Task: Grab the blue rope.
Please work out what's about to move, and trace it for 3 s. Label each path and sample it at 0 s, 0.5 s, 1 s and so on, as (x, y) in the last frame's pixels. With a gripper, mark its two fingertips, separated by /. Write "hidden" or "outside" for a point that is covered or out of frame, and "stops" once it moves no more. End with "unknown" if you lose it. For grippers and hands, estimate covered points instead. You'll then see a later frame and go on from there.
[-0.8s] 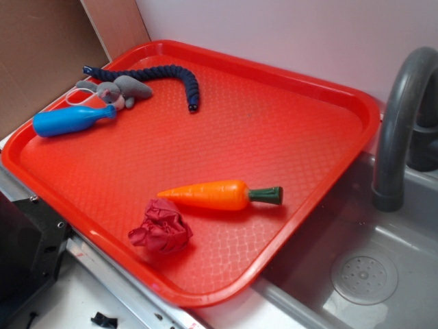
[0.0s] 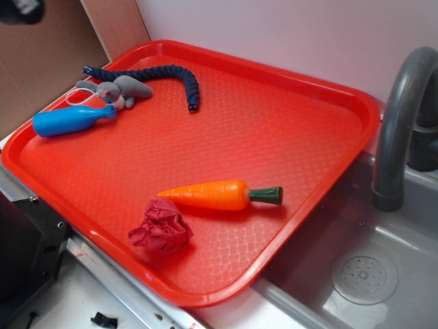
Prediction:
dark blue rope: (155, 75) (155, 75) (155, 75) (155, 75) (155, 75) (154, 74) (156, 64)
robot's right gripper: outside/(9, 13) (29, 26)/(84, 3) (104, 58)/(150, 35) (149, 82)/(191, 65) (163, 90)/(198, 76) (168, 89)/(186, 82) (153, 50)/(172, 49)

